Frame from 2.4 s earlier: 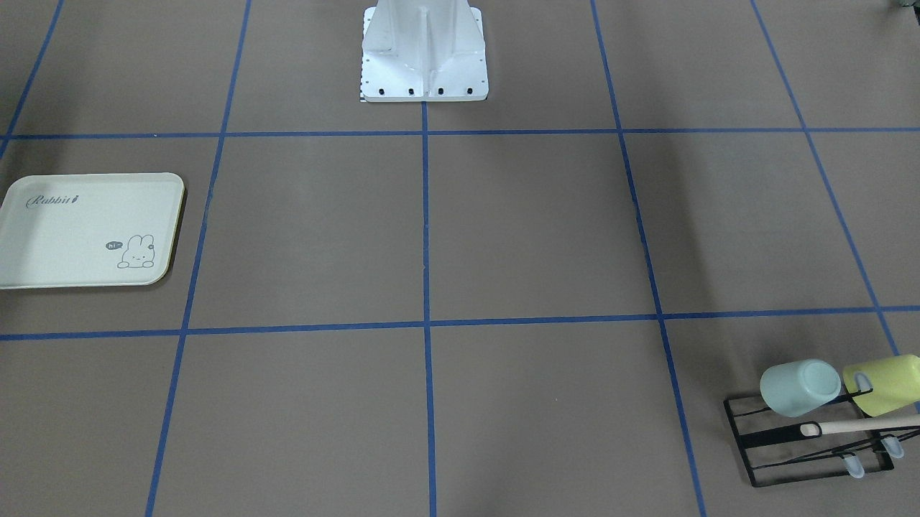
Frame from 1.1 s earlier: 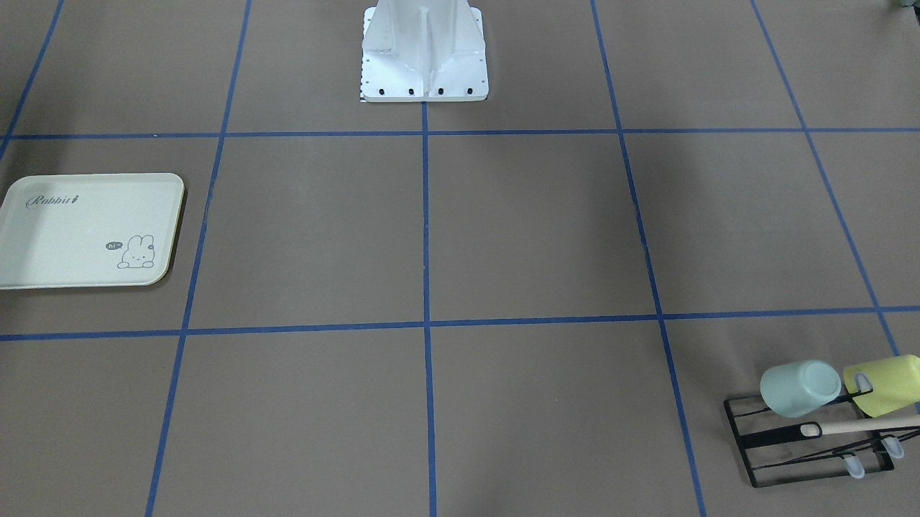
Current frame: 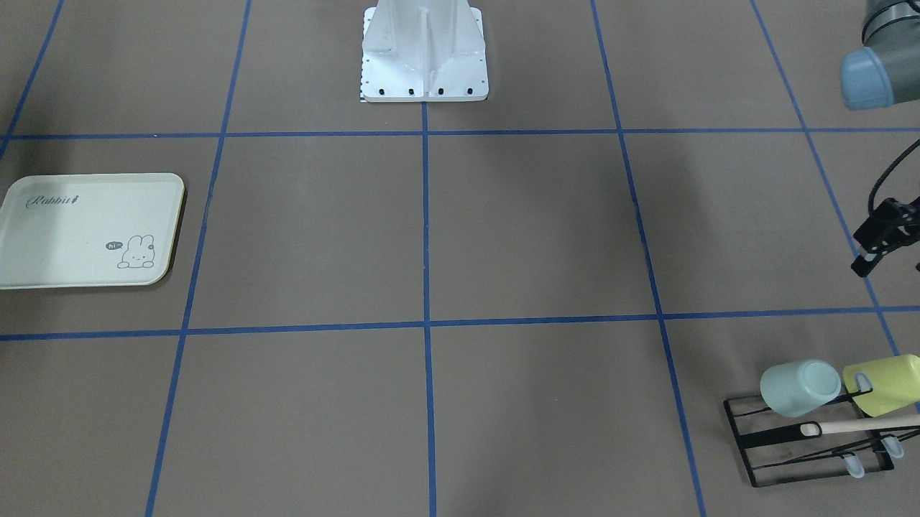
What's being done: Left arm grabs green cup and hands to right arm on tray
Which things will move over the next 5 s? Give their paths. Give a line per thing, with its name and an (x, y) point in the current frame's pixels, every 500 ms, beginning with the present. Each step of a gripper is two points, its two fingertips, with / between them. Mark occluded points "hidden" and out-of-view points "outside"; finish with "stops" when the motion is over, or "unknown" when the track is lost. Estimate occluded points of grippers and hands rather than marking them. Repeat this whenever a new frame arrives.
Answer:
pale green cup: (799, 388) (799, 388) (799, 388) (799, 388) (799, 388) (801, 388) (802, 389) (805, 388) (825, 366) (846, 345) (831, 328)
robot's left gripper: outside/(859, 269) (840, 315)/(783, 326) (825, 355)/(769, 368) (828, 363)/(771, 374) (827, 369)/(770, 381) (839, 373)/(783, 385) (839, 375)/(787, 386) (836, 379)/(796, 388) (871, 378)/(829, 387) (913, 335)/(866, 347) (877, 307)/(837, 325)

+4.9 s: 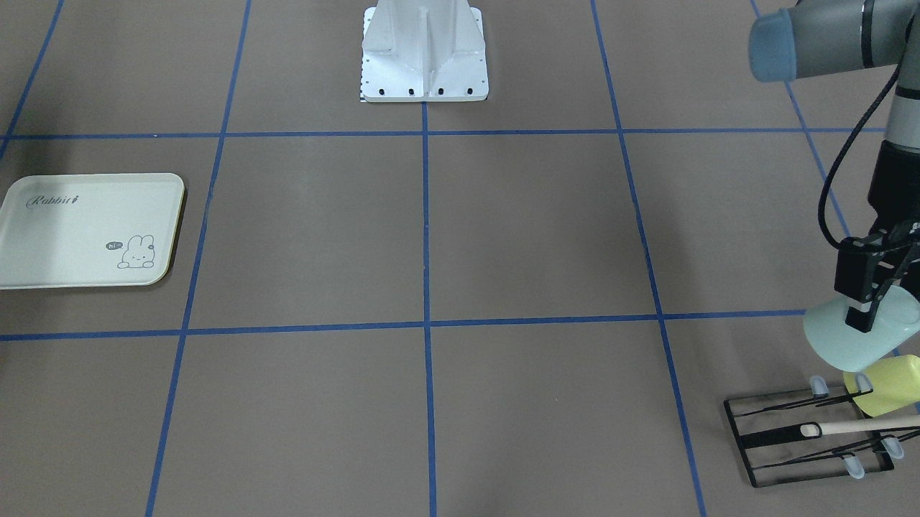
pale green cup: (861, 329) (753, 326) (650, 314) (557, 282) (490, 203) (424, 121) (412, 84) (412, 80) (402, 62) (387, 40) (367, 24)
robot's left gripper: (902, 307)/(858, 323) (791, 306)/(762, 324) (659, 294)/(642, 309) (577, 263)/(571, 277) (494, 191)/(481, 205) (454, 113)/(439, 125) (443, 76)/(428, 87) (443, 76)/(429, 90) (436, 58)/(423, 75) (418, 36)/(407, 54) (397, 20)/(384, 41)
robot's right gripper: outside outside (12, 315)/outside (159, 273)/(137, 279) (238, 201)/(219, 228) (270, 126)/(261, 170) (264, 39)/(281, 101) (294, 26)/(314, 85) (306, 38)/(322, 92) (314, 44)/(331, 95) (316, 46)/(332, 96)

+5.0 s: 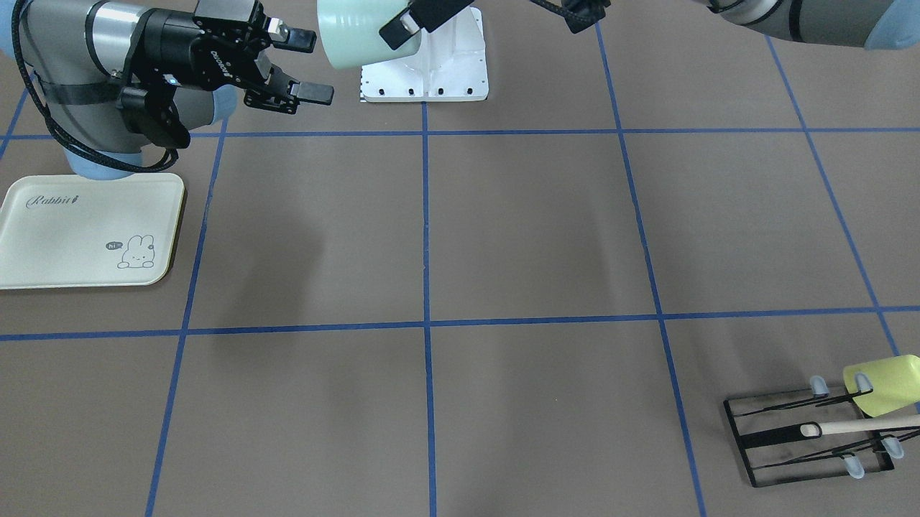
robot's left gripper: (397, 20)/(384, 41) (388, 15)/(374, 36) (388, 20)/(375, 42) (389, 22)/(377, 45) (388, 22)/(376, 45) (384, 20)/(372, 43) (385, 25)/(373, 49) (388, 27)/(377, 52) (392, 27)/(383, 53) (391, 4)/(383, 30) outside/(393, 18)
robot's right gripper: (316, 46)/(332, 96) (322, 53)/(337, 101) (331, 53)/(344, 99) (329, 54)/(343, 101) (327, 58)/(341, 104) (328, 58)/(343, 104) (326, 60)/(341, 105) (322, 59)/(338, 105) (313, 61)/(330, 108) (319, 53)/(337, 102) (334, 30)/(354, 85)

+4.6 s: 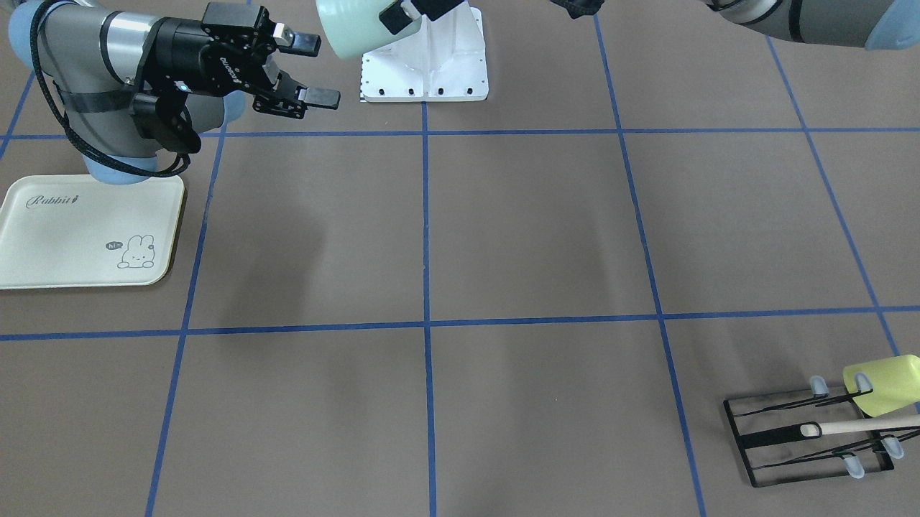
pale green cup: (367, 13) (370, 11) (373, 8) (374, 9) (372, 12) (370, 13) (369, 14) (368, 14) (368, 14) (368, 14) (348, 54)
robot's right gripper: (321, 50)/(339, 100) (337, 28)/(357, 83) (343, 22)/(363, 77) (350, 26)/(368, 77) (358, 28)/(372, 70) (361, 27)/(373, 64) (363, 27)/(374, 59) (366, 25)/(375, 54) (369, 30)/(375, 49) (370, 36)/(373, 44) (367, 44)/(368, 47)

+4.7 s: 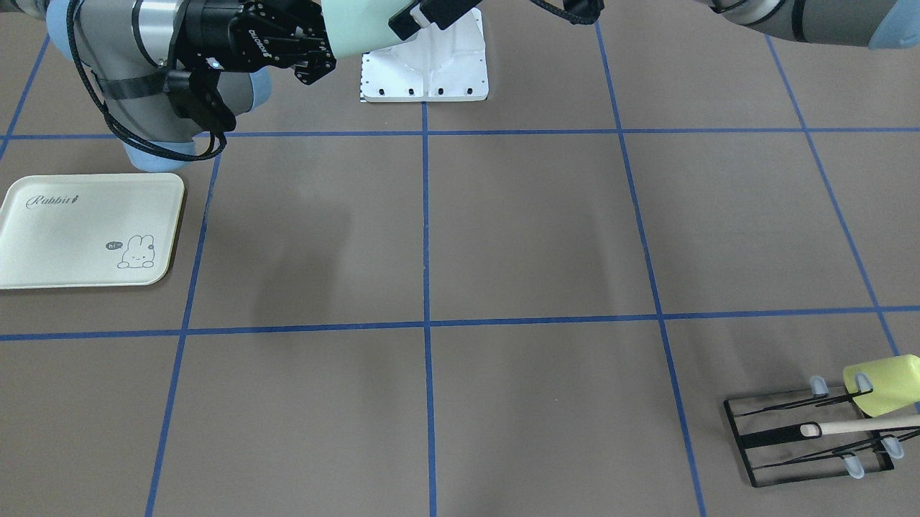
pale green cup: (368, 14) (331, 85) (294, 156) (241, 214) (170, 260) (99, 306) (73, 264) (49, 224) (60, 223) (71, 223) (79, 223)
robot's left gripper: outside/(392, 30) outside/(394, 30) outside/(394, 33) (436, 60)/(406, 81) (520, 156)/(484, 169) (606, 199)/(564, 215) (652, 205)/(611, 222) (658, 203)/(617, 220) (661, 205)/(621, 224) (666, 207)/(626, 227) (686, 204)/(647, 221)
robot's right gripper: (370, 40)/(371, 43) (358, 58)/(359, 61) (297, 151)/(298, 154) (236, 253)/(235, 255) (142, 305)/(140, 307) (58, 315)/(55, 316) (6, 265)/(3, 266) (25, 235)/(22, 235) (44, 229)/(41, 230) (60, 228)/(56, 229) (77, 216)/(33, 232)

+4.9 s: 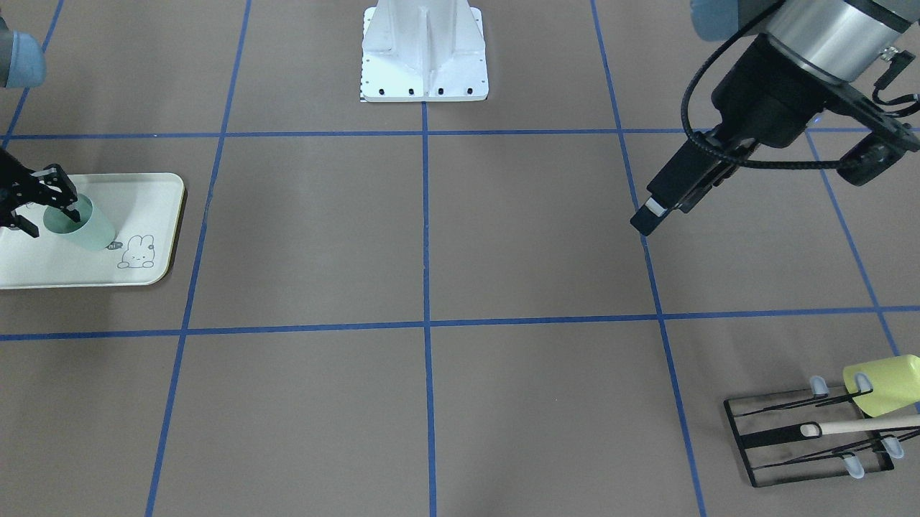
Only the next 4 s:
robot's left gripper: (675, 207)/(637, 226) (754, 202)/(707, 208) (914, 200)/(852, 196) outside/(896, 166) outside/(900, 166) outside outside stops
robot's right gripper: (74, 221)/(43, 233) (52, 210)/outside outside outside outside outside outside stops

